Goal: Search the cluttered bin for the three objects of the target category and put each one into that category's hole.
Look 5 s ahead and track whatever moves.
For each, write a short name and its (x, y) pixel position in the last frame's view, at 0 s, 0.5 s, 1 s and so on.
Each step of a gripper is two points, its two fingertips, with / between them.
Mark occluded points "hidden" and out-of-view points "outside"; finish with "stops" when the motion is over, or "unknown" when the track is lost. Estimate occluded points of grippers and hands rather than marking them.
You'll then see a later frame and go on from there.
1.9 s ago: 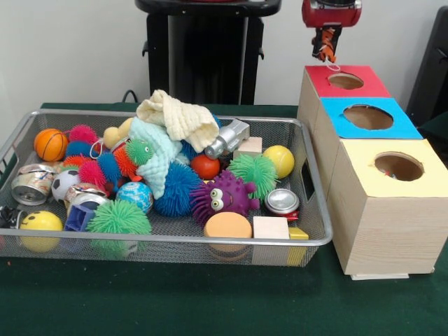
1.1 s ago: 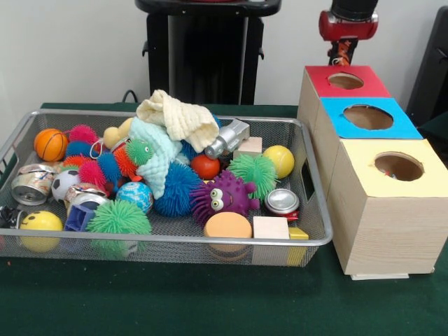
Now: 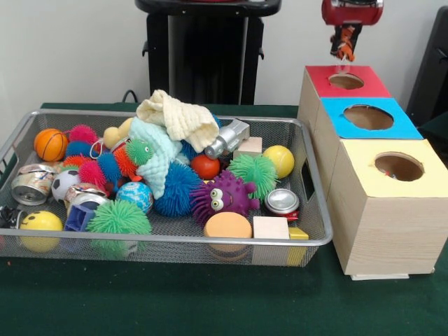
orange striped plush tiger: (345, 43) (349, 10) (365, 12) (366, 37) (347, 66) (340, 90) (344, 89) (352, 84) (349, 78) (335, 75) (331, 75)
gripper: (339, 58)/(335, 58) (343, 22)/(337, 22) (365, 21)/(359, 21) (361, 50)/(355, 50) (340, 79)/(334, 79) (335, 104)/(329, 104) (337, 104)/(331, 103) (348, 99)/(342, 98) (346, 91)/(341, 90) (325, 88)/(320, 87) (326, 88)/(320, 87)

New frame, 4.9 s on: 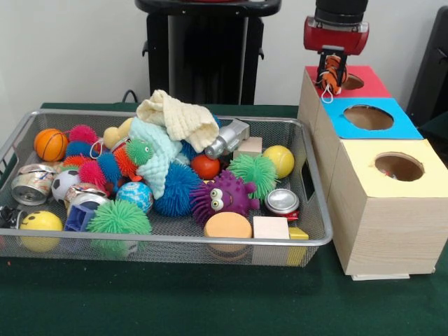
orange striped plush tiger: (330, 75) (332, 75) (336, 75) (346, 74) (345, 81) (340, 91) (340, 94) (343, 96) (343, 95) (345, 76) hidden
gripper: (325, 88)/(320, 87) (326, 88)/(321, 87) (328, 87)/(323, 86) (335, 86)/(330, 85) (345, 90)/(339, 89) (332, 105)/(326, 104) (331, 113)/(326, 112) (341, 116)/(324, 114) (341, 116)/(324, 114) (343, 88)/(325, 86) (335, 47)/(313, 45)

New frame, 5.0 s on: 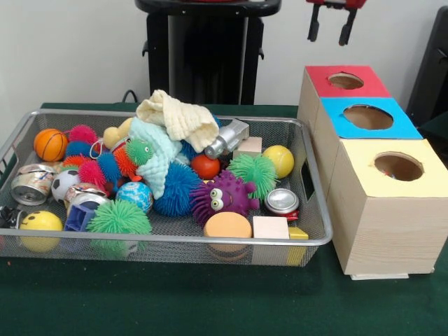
gripper: (334, 44)/(311, 41) (331, 40)/(308, 37) (298, 39)/(274, 35) (223, 53)/(200, 48) (183, 70)/(160, 64) (175, 93)/(151, 89) (173, 106)/(148, 103) (168, 113)/(142, 109) (142, 128)/(114, 125) (101, 125)/(74, 123) (89, 125)/(63, 123)

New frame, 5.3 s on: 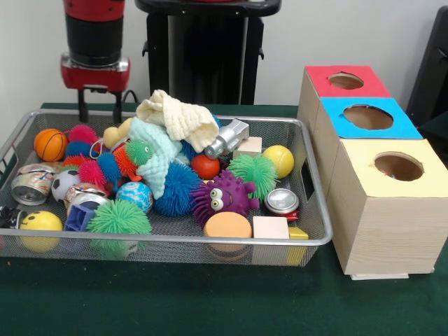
pale yellow plush animal: (120, 134) (121, 134) (117, 133) (108, 130) (104, 127) (104, 127) (106, 129) (106, 127) (107, 102) (109, 72) (171, 66)
gripper: (97, 124)/(72, 122) (139, 126)/(116, 128) (151, 125)/(129, 128) (128, 122)/(105, 123) (116, 122)/(94, 123) (116, 123)/(94, 124) (106, 124)/(104, 124) (105, 125)/(105, 125) (103, 105)/(102, 105) (100, 72)/(99, 72) (144, 59)/(143, 59)

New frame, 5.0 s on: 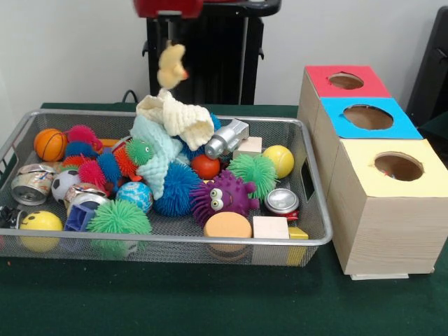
pale yellow plush animal: (171, 66) (222, 44) (252, 13) (282, 1) (310, 6) (329, 17) (330, 33) (323, 40) (323, 40) (331, 41) (335, 47)
gripper: (165, 59)/(164, 59) (221, 45)/(221, 45) outside outside outside (322, 8)/(322, 8) (324, 31)/(324, 31) (314, 33)/(313, 33) (315, 33)/(315, 33) (325, 35)/(324, 36) (328, 41)/(328, 41)

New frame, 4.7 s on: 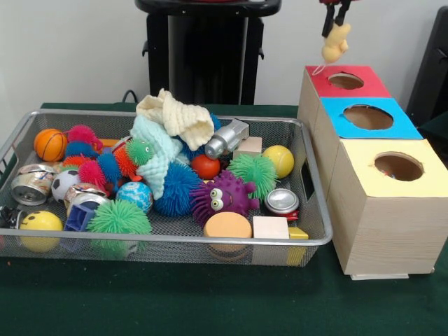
pale yellow plush animal: (335, 43) (335, 50) (333, 53) (342, 52) (359, 51) (358, 61) (351, 72) (343, 68) (339, 72) (338, 74) (343, 77)
gripper: (328, 37)/(328, 37) (328, 44)/(327, 44) (326, 46)/(325, 46) (335, 46)/(334, 46) (353, 44)/(353, 44) (350, 55)/(350, 55) (342, 70)/(342, 70) (335, 66)/(335, 66) (330, 65)/(330, 65) (328, 73)/(327, 73) (329, 73)/(329, 73)

